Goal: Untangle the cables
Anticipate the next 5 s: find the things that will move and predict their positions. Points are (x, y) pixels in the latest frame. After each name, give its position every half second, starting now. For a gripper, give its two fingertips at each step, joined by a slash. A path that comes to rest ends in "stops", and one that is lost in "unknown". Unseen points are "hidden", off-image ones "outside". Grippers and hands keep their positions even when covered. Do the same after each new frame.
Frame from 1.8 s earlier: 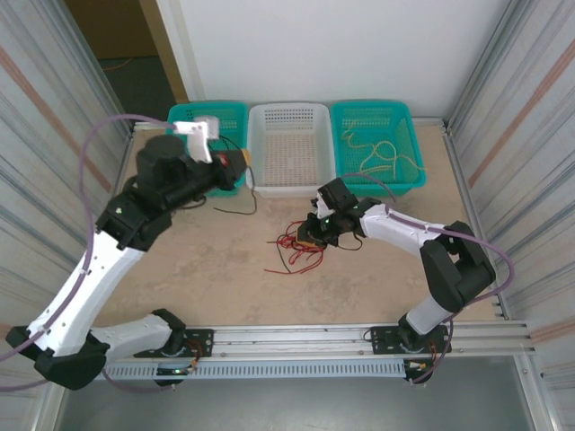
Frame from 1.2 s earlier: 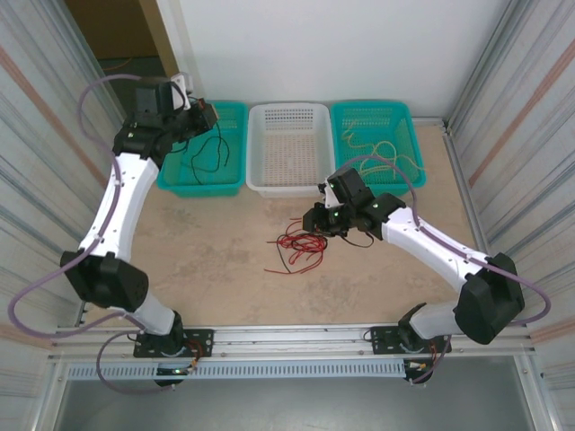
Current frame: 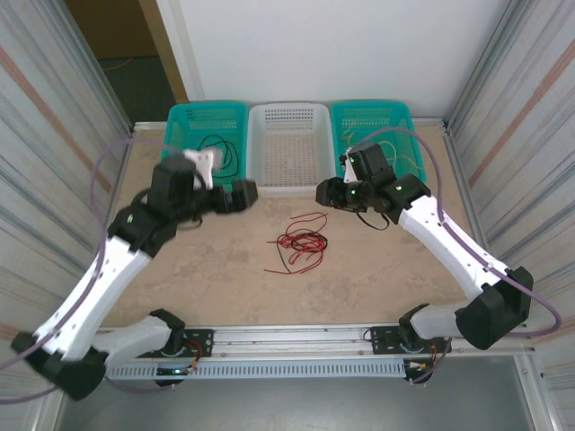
red cable: (305, 230) (305, 230) (305, 230) (295, 237) (294, 236) (296, 233) (297, 218) (296, 183) (296, 151) (301, 133) (299, 138)
red cable: (298, 255) (298, 255) (298, 255) (283, 260) (279, 260) (277, 259) (278, 258) (283, 255) (287, 253) stops
black cable: (300, 246) (300, 246) (300, 246) (290, 248) (288, 249) (286, 250) (288, 251) (295, 251) (300, 251) stops
red cable: (304, 247) (304, 247) (304, 247) (292, 250) (289, 251) (288, 252) (289, 253) (294, 255) stops
red cable: (302, 242) (302, 242) (302, 242) (291, 244) (289, 245) (288, 246) (290, 247) (296, 248) (300, 249) stops
black cable: (311, 242) (311, 242) (311, 242) (301, 245) (299, 247) (299, 249) (300, 250) (306, 252) stops
robot's left gripper: (225, 188)/(255, 187) (202, 260)/(227, 253) (229, 260)/(256, 255) (222, 252)/(249, 247) (224, 250)/(249, 246) (216, 245)/(240, 240) (213, 244)/(238, 239) (226, 227)/(250, 226) (256, 197)/(281, 208) (245, 191)/(269, 196) (225, 226)/(250, 223)
robot's right gripper: (318, 196)/(332, 199) (320, 218)/(335, 221) (315, 237)/(329, 239) (304, 246)/(310, 246) (299, 226)/(312, 225) (315, 223)/(328, 222) (322, 223)/(323, 223) (312, 183)/(313, 183) (309, 150)/(309, 150) (314, 145)/(315, 145) (300, 108)/(313, 109)

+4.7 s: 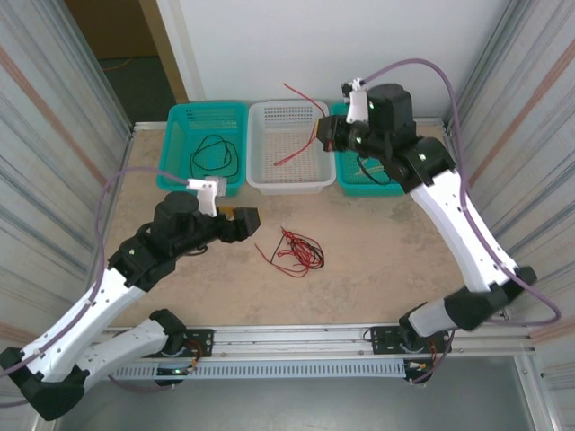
red cable: (303, 126) (296, 146) (291, 163) stops
red cable: (287, 253) (287, 253) (287, 253) (287, 253) (287, 252) (285, 229) (279, 200) (271, 180) (270, 182) (274, 187) (275, 187)
robot's left gripper: (236, 210)/(260, 212) (223, 231)/(247, 226) (225, 241)/(248, 234) (229, 240)/(251, 232) (227, 240)/(248, 232) (239, 231)/(259, 224) (253, 220)/(272, 216) (270, 206)/(287, 213) (285, 209)/(293, 214) (281, 208)/(281, 208) (268, 198)/(269, 198)
robot's right gripper: (317, 125)/(318, 125) (296, 139)/(309, 139) (294, 199)/(309, 196) (294, 237)/(306, 233) (293, 240)/(293, 240) (282, 217)/(283, 217) (279, 183)/(279, 183) (276, 159)/(276, 159) (274, 158)/(274, 158) (292, 159)/(292, 160) (295, 170)/(295, 170)

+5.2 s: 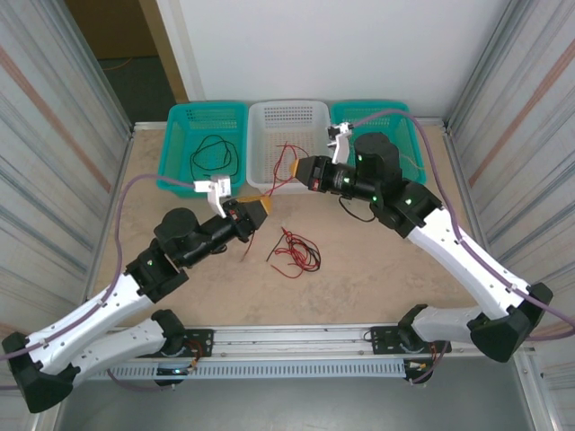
red cable: (274, 187) (296, 138) (296, 127) (307, 143) (318, 158) (316, 160) stops
robot's left gripper: (266, 199)/(270, 200) (241, 218)/(260, 218) (233, 229)/(254, 228) (234, 232)/(254, 230) (227, 234)/(249, 231) (228, 234)/(250, 230) (236, 237)/(256, 231) (230, 235)/(249, 228) (219, 235)/(237, 226) stops
robot's right gripper: (292, 166)/(293, 166) (313, 113)/(314, 113) (307, 101)/(308, 101) (307, 108)/(308, 108) (311, 102)/(320, 107) (299, 160)/(307, 161) (291, 237)/(302, 234) (285, 236)/(291, 234) (303, 232)/(313, 230) (304, 246)/(313, 245) (305, 247)/(305, 247)

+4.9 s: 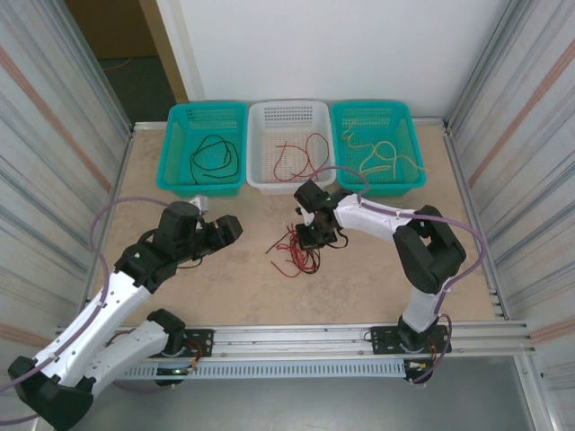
black cable: (298, 251) (291, 233) (289, 223) (286, 214) (297, 208) (313, 189) (301, 199) (289, 209) (279, 215) (268, 202) (232, 168)
red cable: (295, 256) (280, 235) (281, 228) (279, 225) (269, 239) (264, 242) stops
red cable: (297, 247) (282, 229) (279, 219) (275, 214) (267, 232) (262, 239) stops
black cable: (307, 257) (294, 237) (291, 231) (287, 229) (276, 245) (275, 254) stops
robot's left gripper: (222, 235)/(240, 226) (237, 228)/(252, 221) (264, 220)/(281, 215) (269, 228)/(278, 225) (255, 253)/(265, 248) (243, 261)/(261, 254) (246, 186)/(266, 189) (267, 194)/(277, 199) (268, 197)/(269, 198) (254, 192)/(254, 193) (221, 184)/(222, 184)
robot's right gripper: (305, 247)/(305, 247) (292, 223)/(292, 223) (286, 214)/(287, 213) (292, 197)/(292, 197) (318, 181)/(318, 181) (332, 164)/(332, 164) (308, 178)/(309, 178) (295, 186)/(295, 186) (291, 188)/(291, 188) (278, 200)/(293, 197) (299, 192)/(318, 192)

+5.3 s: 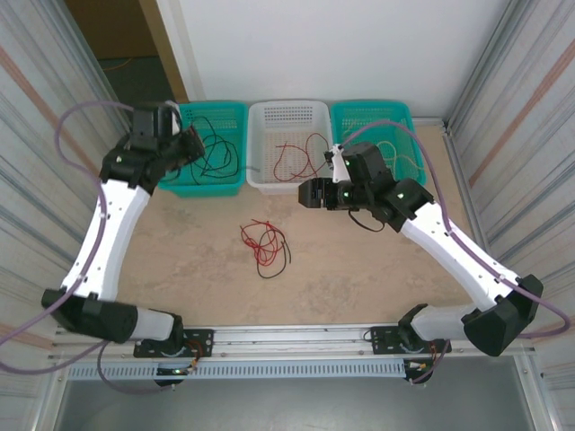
red cable: (263, 242) (263, 242) (263, 242) (263, 242) (263, 242) (263, 242) (263, 242) (266, 238) (270, 233) stops
robot's left gripper: (198, 144)/(198, 144) (183, 106)/(183, 105) (191, 131)/(203, 120) (225, 175)/(238, 171) (209, 251)/(221, 248) (235, 242)/(246, 239) (236, 249)/(247, 246) (239, 244)/(250, 239) (253, 236)/(262, 230) (250, 229)/(259, 222) (269, 225)/(271, 223)
robot's right gripper: (300, 194)/(318, 194) (298, 205)/(317, 204) (298, 208)/(316, 207) (289, 214)/(308, 213) (289, 239)/(308, 237) (298, 247)/(313, 246) (265, 235)/(279, 234) (274, 229)/(274, 229) (277, 214)/(278, 214) stops

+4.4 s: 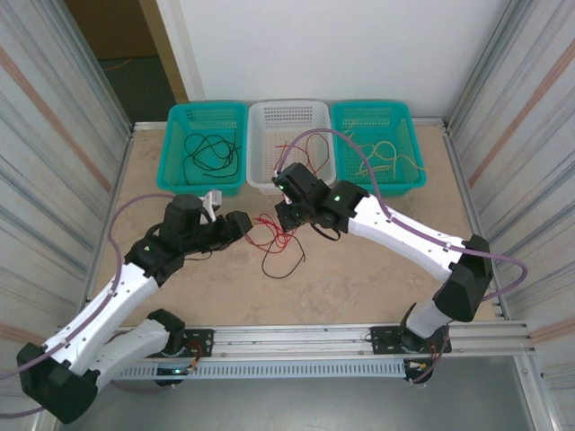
red cable: (272, 233) (273, 232) (273, 228) (274, 226) (274, 226) (274, 226) (274, 227) (275, 228) (279, 224) (288, 220) (294, 226)
black cable: (283, 257) (280, 257) (280, 253) (281, 251) (281, 251) (281, 251) (280, 251) (283, 251) (297, 247) (324, 229) (327, 233)
robot's left gripper: (245, 230)/(255, 224) (268, 226)/(272, 222) (266, 226)/(271, 222) (269, 225)/(272, 222) (268, 225)/(271, 222) (266, 223)/(269, 220) (269, 222)/(270, 221) (257, 208)/(257, 208) (219, 231)/(219, 230) (197, 245)/(198, 245) (192, 237)/(208, 223)
robot's right gripper: (285, 211)/(285, 211) (280, 212)/(281, 212) (285, 205)/(285, 205) (284, 206)/(285, 206) (286, 205)/(286, 205) (286, 204)/(286, 204) (284, 207)/(284, 207) (296, 216)/(296, 216) (323, 201)/(323, 201) (344, 187)/(345, 187) (339, 185)/(340, 185)

